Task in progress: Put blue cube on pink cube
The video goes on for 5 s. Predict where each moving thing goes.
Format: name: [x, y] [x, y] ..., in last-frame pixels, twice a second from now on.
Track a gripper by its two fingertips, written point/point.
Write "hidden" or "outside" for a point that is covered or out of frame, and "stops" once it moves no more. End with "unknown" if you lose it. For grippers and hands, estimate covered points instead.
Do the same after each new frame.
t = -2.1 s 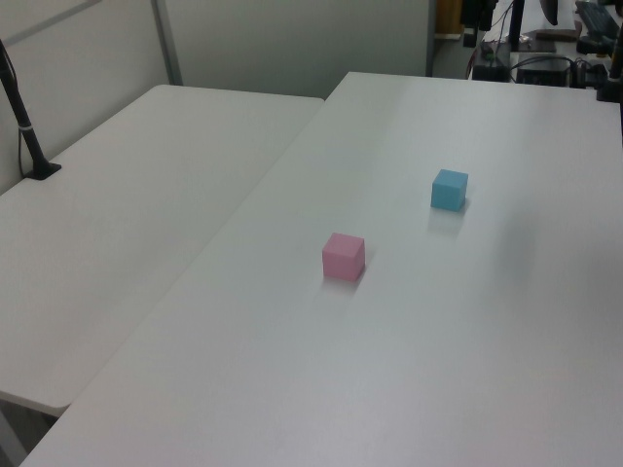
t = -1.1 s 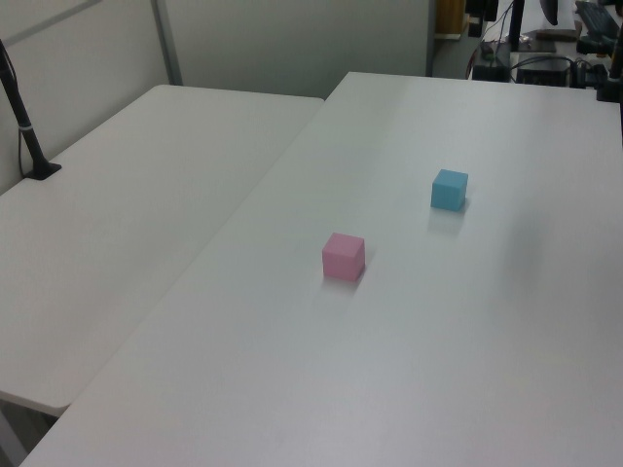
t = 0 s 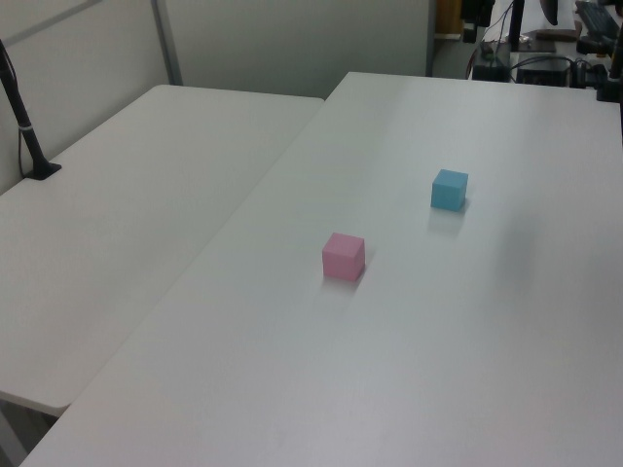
blue cube: [450, 190] [450, 190] [450, 190] [450, 190] [450, 190] [450, 190] [450, 190] [450, 190] [450, 190] [450, 186] [447, 171]
gripper: [483, 28]/[469, 44] [483, 30]/[470, 46] [484, 35]/[471, 50] [482, 37]/[468, 52] [476, 55]/[463, 71] [461, 101]/[449, 119] [462, 135]/[450, 153] [456, 156]/[445, 175] [460, 174]/[450, 195] [455, 184]/[448, 198] [455, 165]/[448, 179]

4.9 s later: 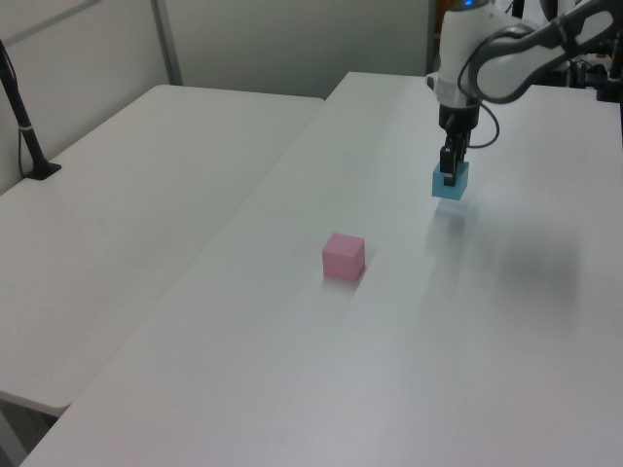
blue cube: [451, 180] [436, 141] [418, 121] [385, 159] [357, 195] [347, 218] [343, 225] [345, 234] stops
gripper: [458, 173]/[450, 187] [443, 132]/[435, 145] [426, 113]/[418, 126] [394, 151]/[386, 165] [363, 184]/[352, 200] [356, 208]/[345, 224] [352, 215]/[341, 231] [353, 224]/[343, 242] [356, 217]/[340, 241] [362, 175]/[341, 199] [434, 66]/[412, 85]

